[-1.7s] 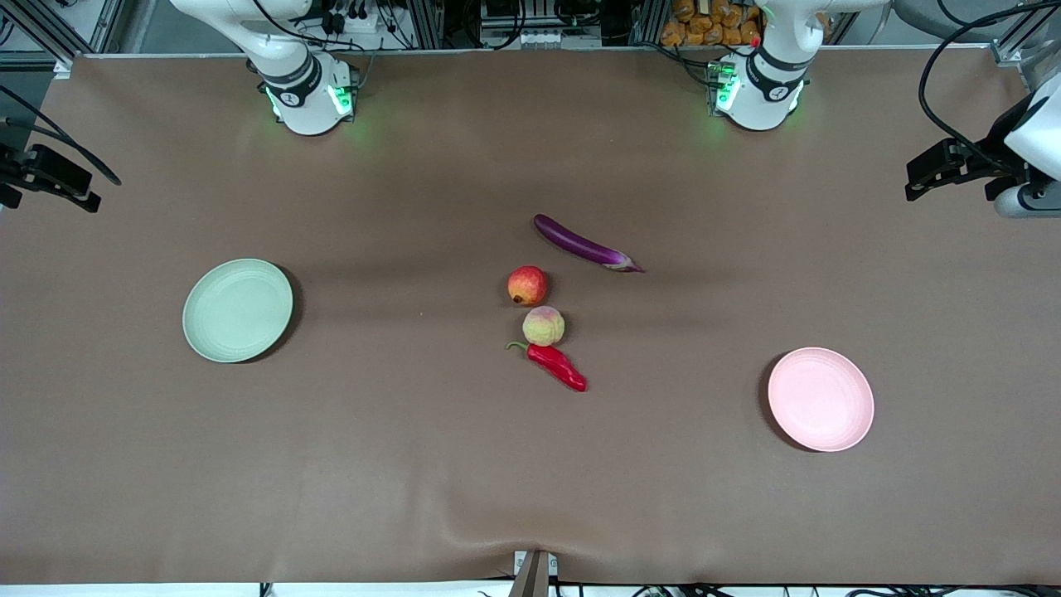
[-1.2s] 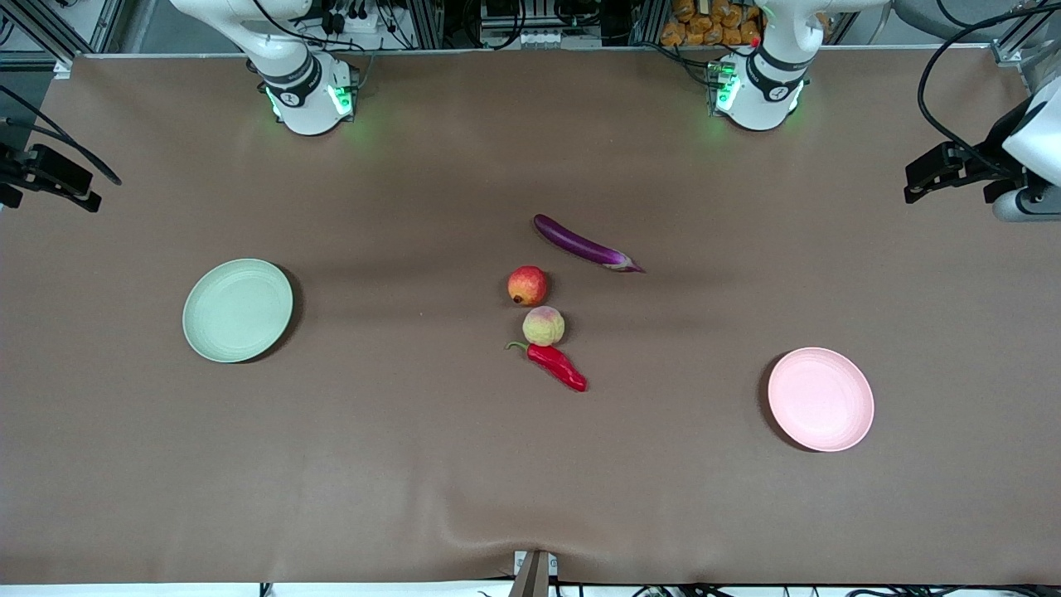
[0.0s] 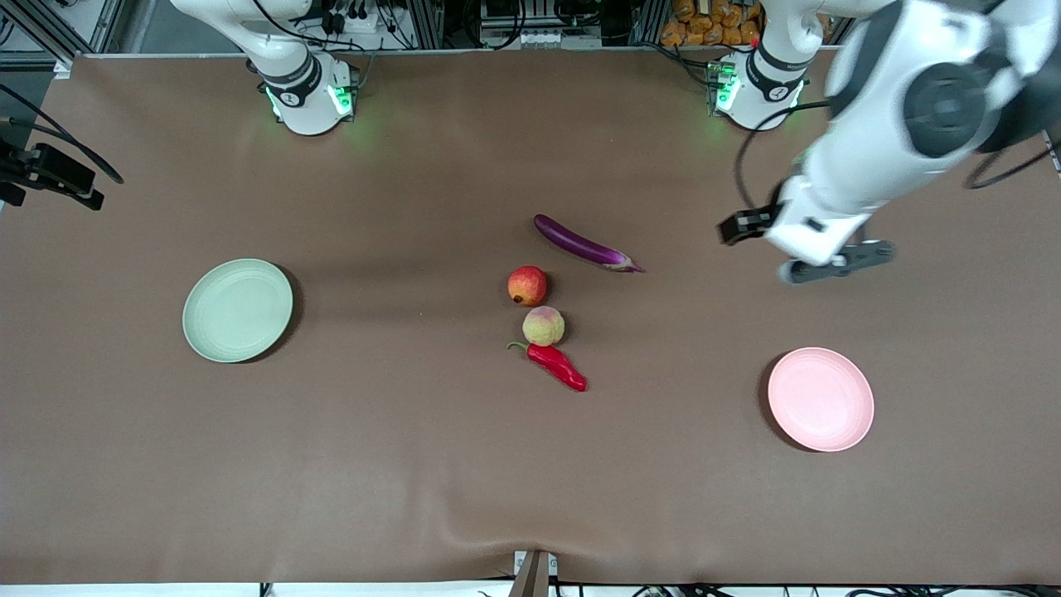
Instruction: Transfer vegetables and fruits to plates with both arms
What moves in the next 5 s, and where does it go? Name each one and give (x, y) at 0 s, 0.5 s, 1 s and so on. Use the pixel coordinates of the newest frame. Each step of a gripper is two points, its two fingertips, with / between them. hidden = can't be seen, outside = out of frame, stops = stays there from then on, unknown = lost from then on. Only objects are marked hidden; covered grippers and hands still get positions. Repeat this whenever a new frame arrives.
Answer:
purple eggplant: (585, 244) (585, 244) (585, 244) (586, 243) (587, 241) (588, 239) (615, 249) (683, 272) (782, 306) (850, 333) (830, 378)
robot's left gripper: (729, 240)/(786, 226) (641, 248)/(688, 227) (602, 261)/(640, 236) (587, 273)/(618, 245) (584, 267)/(614, 240) (591, 264)/(606, 250) (608, 270)/(620, 260) (686, 301)/(699, 289) (799, 339)/(815, 328) (853, 368)/(871, 363) (830, 408)/(848, 405)
robot's right gripper: (26, 200)/(99, 203) (28, 200)/(101, 203) (32, 201)/(105, 203) (33, 201)/(105, 203) (34, 201)/(106, 203) (37, 201)/(109, 204) (38, 202)/(110, 205) (77, 242)/(144, 242) (206, 297)/(267, 290) (349, 310)/(402, 317) (446, 282)/(494, 291)

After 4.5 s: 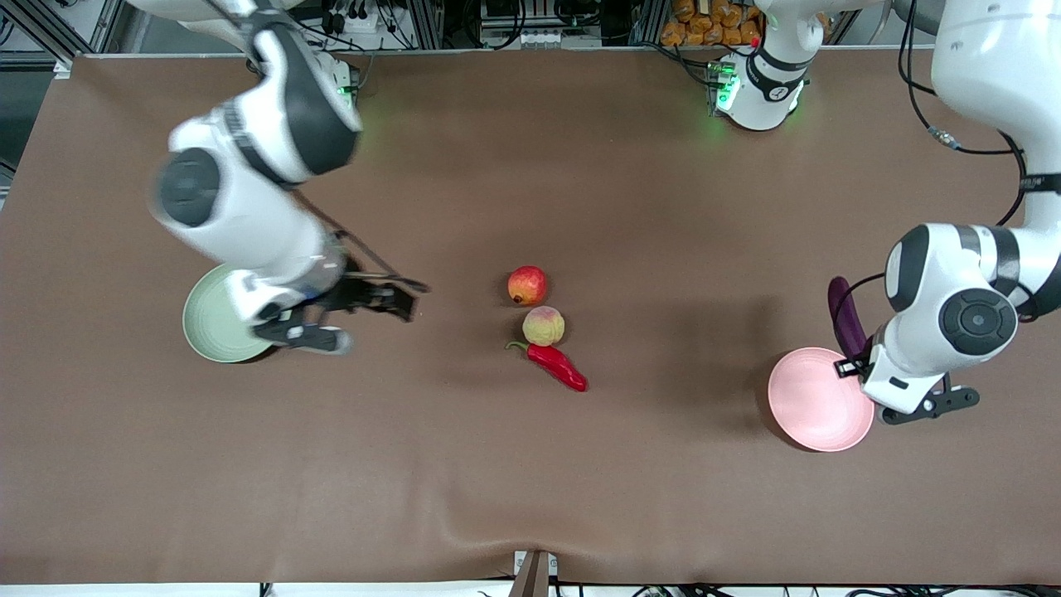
purple eggplant: (854, 335) (830, 379) (829, 383) stops
red pomegranate: (527, 285) (527, 285) (527, 285) (527, 285) (527, 285) (520, 285) (501, 283) (466, 285) (350, 299) (263, 308) (235, 302)
robot's left gripper: (852, 371)/(871, 365) (830, 408)/(848, 406) (839, 416)/(857, 415) (820, 421)/(867, 419) (832, 431)/(885, 427) (847, 420)/(903, 413) (826, 414)/(878, 401) (726, 402)/(774, 381) (632, 404)/(671, 377) (583, 392)/(609, 357) (568, 392)/(590, 357)
robot's right gripper: (357, 308)/(410, 315) (450, 282)/(497, 291) (474, 283)/(518, 292) (489, 283)/(531, 296) (497, 278)/(538, 292) (505, 274)/(541, 286) (506, 274)/(537, 285) (445, 278)/(481, 287) (323, 283)/(363, 295) (233, 309)/(271, 314) (205, 299)/(240, 301)

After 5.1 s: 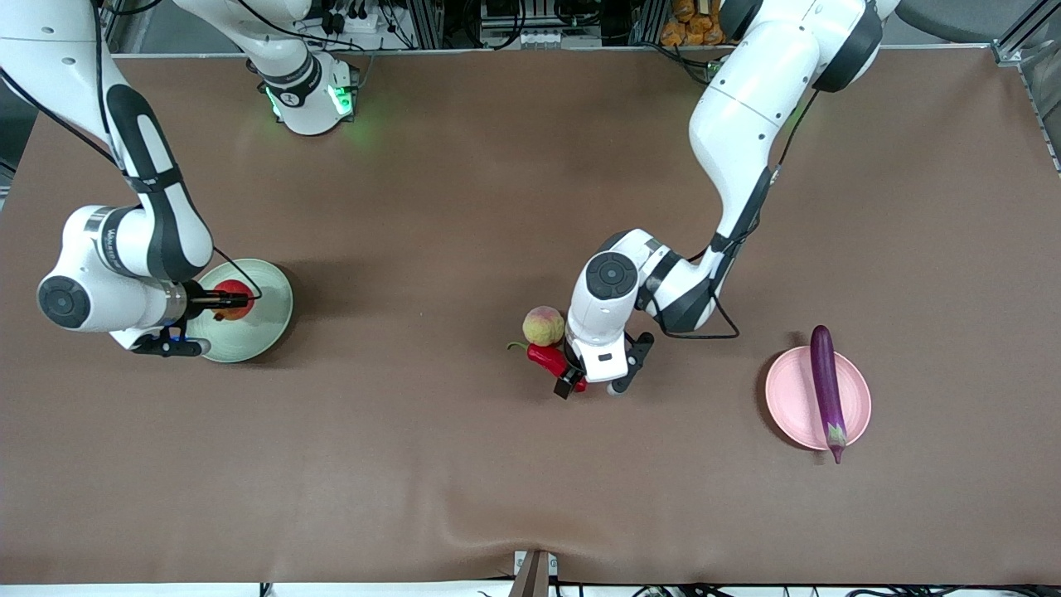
yellow-pink peach: (544, 325) (544, 325) (544, 325) (542, 330) (540, 338) (540, 338) (540, 338) (534, 336) (525, 333) (488, 325) (364, 312)
red chili pepper: (554, 365) (554, 365) (554, 366) (574, 378) (652, 403) (771, 401) (816, 386) (819, 385) (809, 389) (801, 393) (801, 393)
robot's left gripper: (566, 391)/(588, 356) (554, 391)/(576, 358) (553, 383)/(568, 363) (569, 389)/(576, 378) (653, 422)/(663, 410) (764, 421)/(779, 412) (813, 396)/(831, 395) (802, 389)/(819, 391) (792, 401)/(809, 402) (786, 418)/(838, 420) (836, 410)/(898, 406)
robot's right gripper: (209, 297)/(242, 299) (212, 292)/(251, 296) (201, 298)/(244, 299) (248, 294)/(290, 309) (336, 285)/(377, 309) (465, 275)/(498, 308) (507, 309)/(531, 343) (522, 318)/(545, 353) (529, 325)/(550, 352) (484, 315)/(505, 344) (335, 304)/(370, 323)

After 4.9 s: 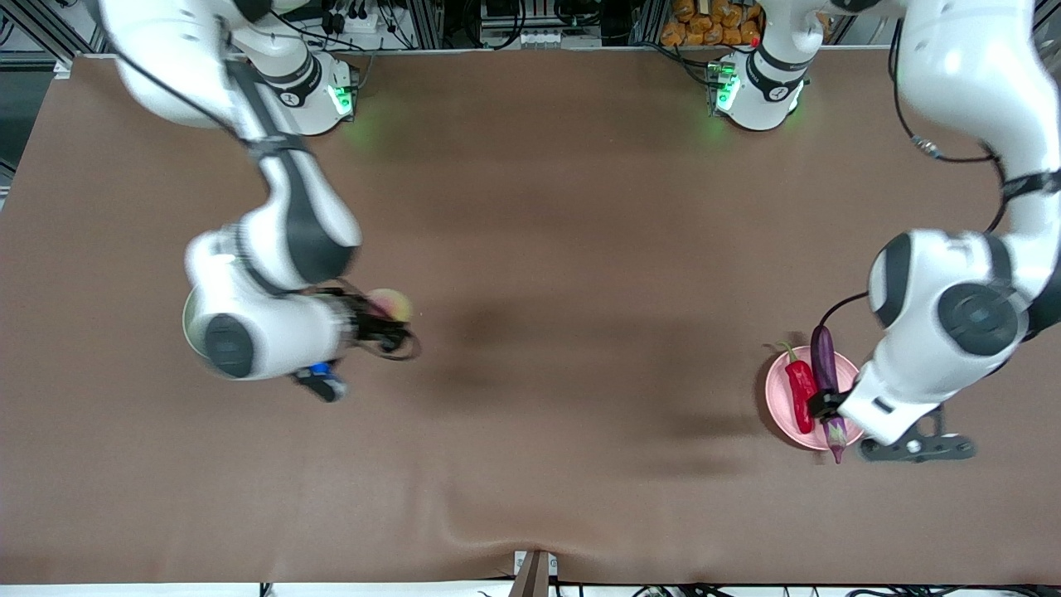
yellow-pink peach: (388, 310) (281, 319) (235, 325) (241, 326) (247, 326) stops
robot's left gripper: (823, 420)/(883, 417) (897, 337)/(967, 328) (910, 224)/(986, 226) (904, 198)/(979, 206) (905, 205)/(980, 213) (896, 207)/(968, 216) stops
robot's right gripper: (374, 303)/(407, 325) (236, 326)/(271, 334) (209, 336)/(243, 341) (224, 330)/(256, 333) (221, 324)/(261, 327) (163, 355)/(215, 353) (87, 294)/(152, 288) (39, 208)/(114, 202) (60, 198)/(132, 191) (42, 200)/(116, 192) (38, 197)/(112, 189)

